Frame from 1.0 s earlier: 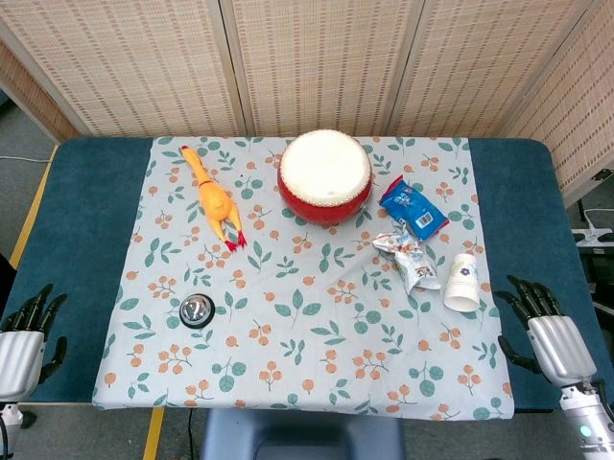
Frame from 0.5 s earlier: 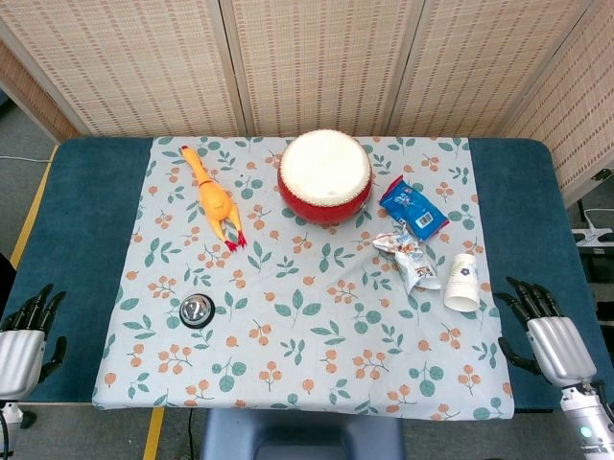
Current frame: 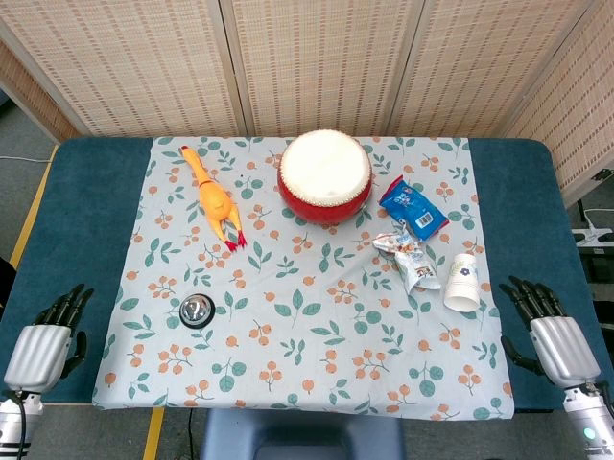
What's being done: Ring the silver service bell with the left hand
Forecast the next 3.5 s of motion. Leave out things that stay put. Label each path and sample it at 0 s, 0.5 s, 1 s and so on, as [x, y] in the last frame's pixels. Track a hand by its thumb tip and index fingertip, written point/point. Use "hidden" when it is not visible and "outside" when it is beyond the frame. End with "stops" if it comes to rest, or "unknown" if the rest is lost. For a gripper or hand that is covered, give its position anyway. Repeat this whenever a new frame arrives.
left robot hand: [82, 333]/[93, 289] [138, 316]/[159, 277] [168, 308]/[188, 272] [187, 312]/[205, 281] [187, 315]/[203, 283] [187, 319]/[204, 286] [167, 322]/[187, 287] [111, 324]/[134, 282]
right robot hand: [503, 337]/[499, 285] [505, 335]/[501, 283] [501, 337]/[497, 286] [501, 338]/[496, 287] [499, 340]/[493, 288] [499, 340]/[493, 288] [497, 341]/[490, 289] [494, 342]/[487, 290]

